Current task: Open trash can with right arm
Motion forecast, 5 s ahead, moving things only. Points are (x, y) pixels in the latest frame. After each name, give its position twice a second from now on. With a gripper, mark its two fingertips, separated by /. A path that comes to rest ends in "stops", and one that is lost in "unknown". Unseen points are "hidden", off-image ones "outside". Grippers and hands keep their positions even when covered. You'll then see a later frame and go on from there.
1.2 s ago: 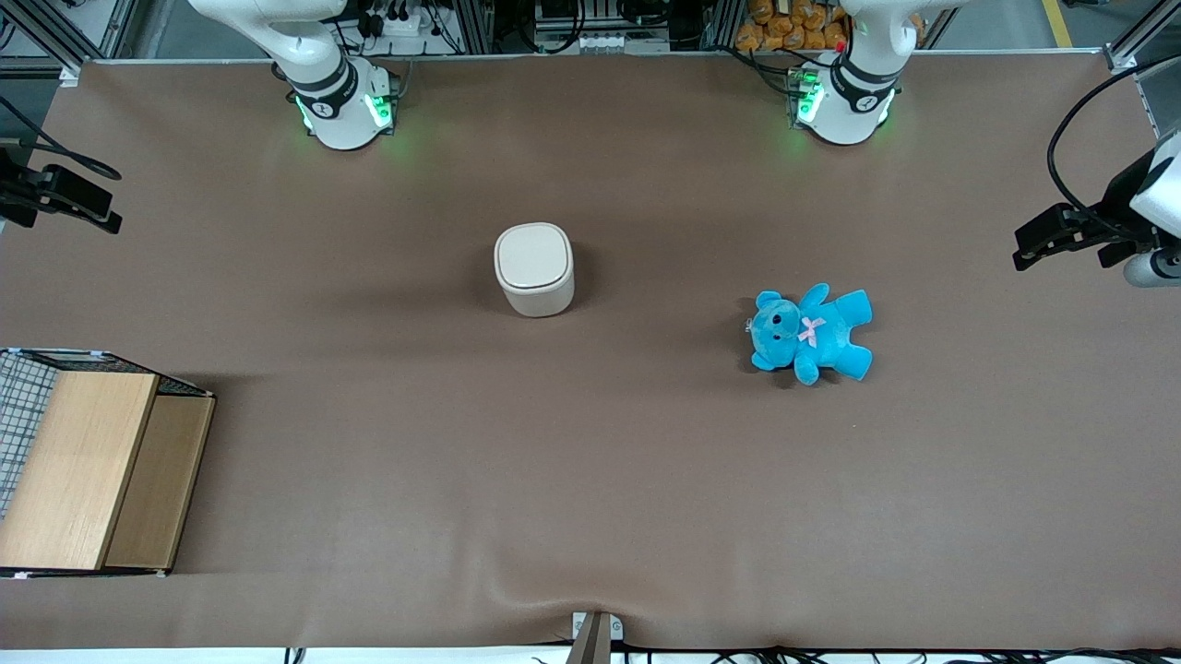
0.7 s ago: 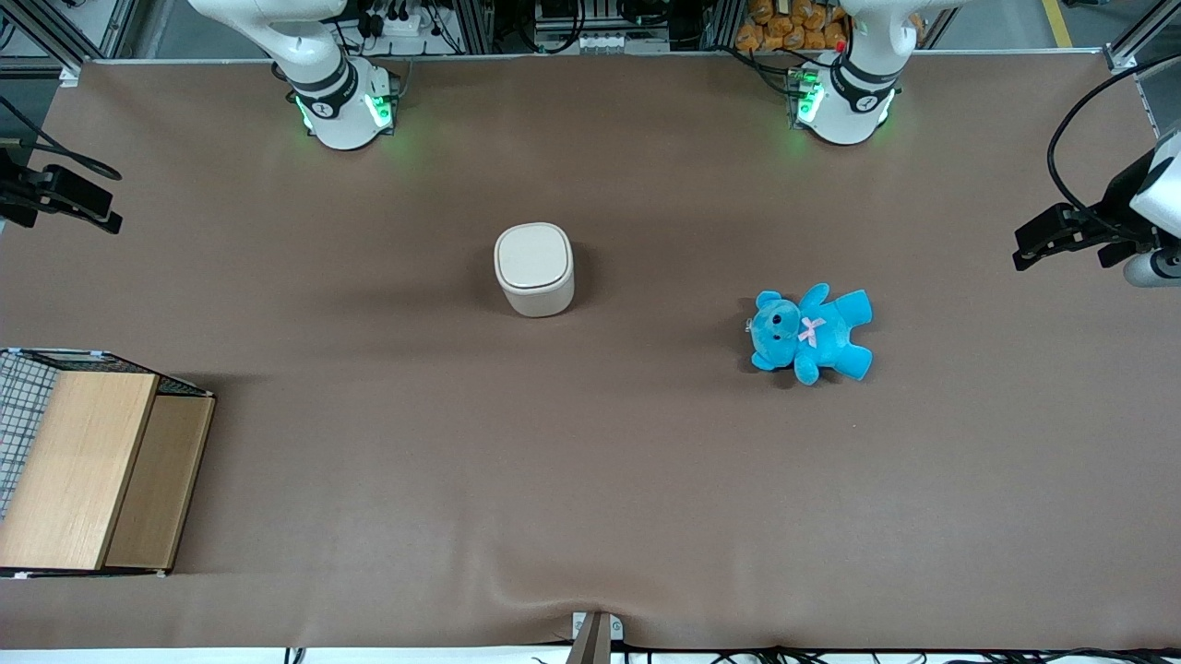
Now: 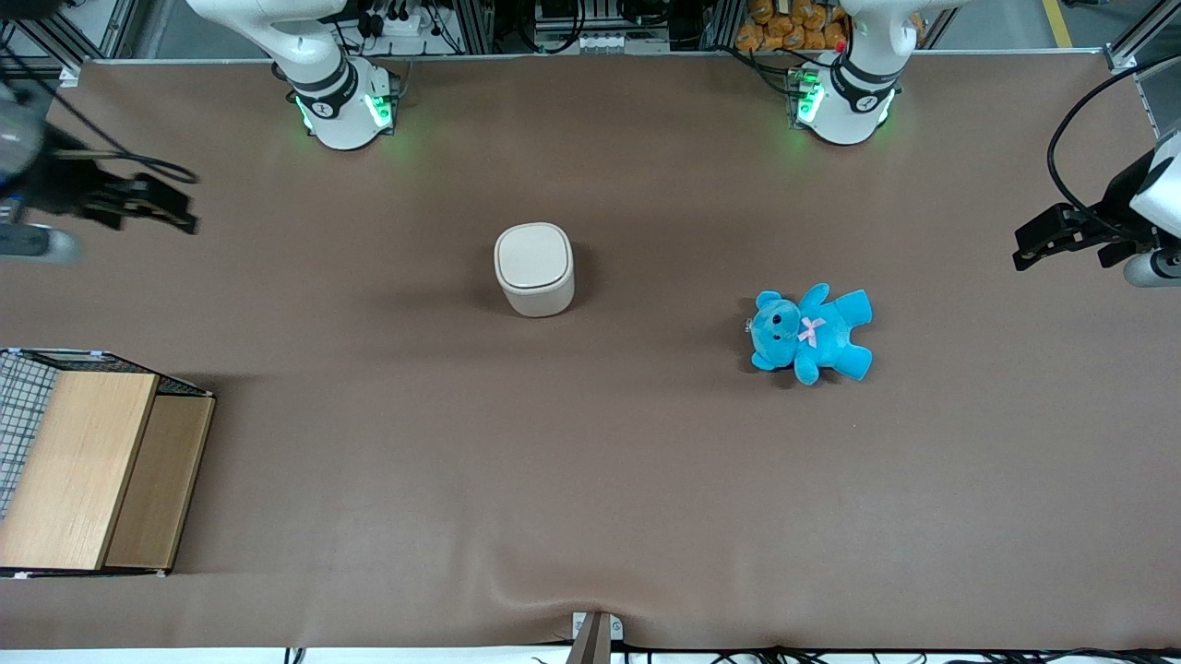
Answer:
gripper: (121, 223)/(191, 226) (294, 237)/(330, 241) (420, 254)/(420, 253) (489, 250)/(490, 250) (507, 252)/(507, 252) (508, 256)/(509, 256) (509, 260)/(510, 260) (509, 261)/(509, 261) (490, 246)/(514, 246) (458, 240)/(520, 240) (344, 258)/(408, 267)

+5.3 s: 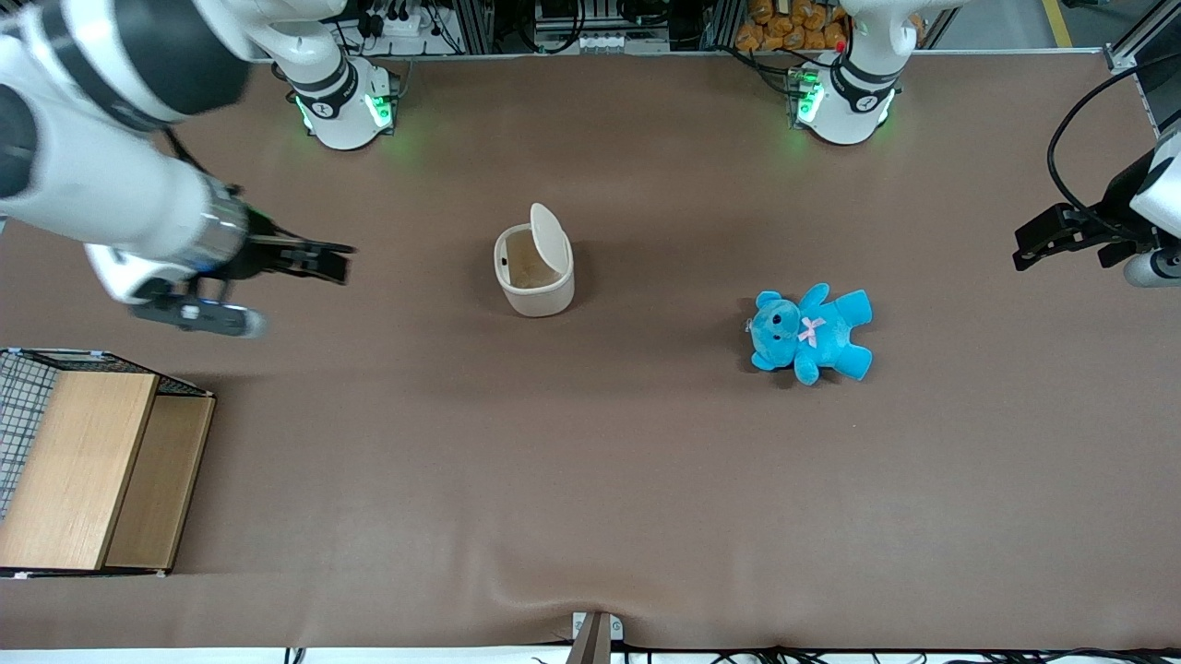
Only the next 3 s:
gripper: (276, 265)/(341, 276) (139, 235)/(208, 248) (89, 176)/(162, 190) (79, 200)/(152, 213) (79, 215)/(155, 222) stops

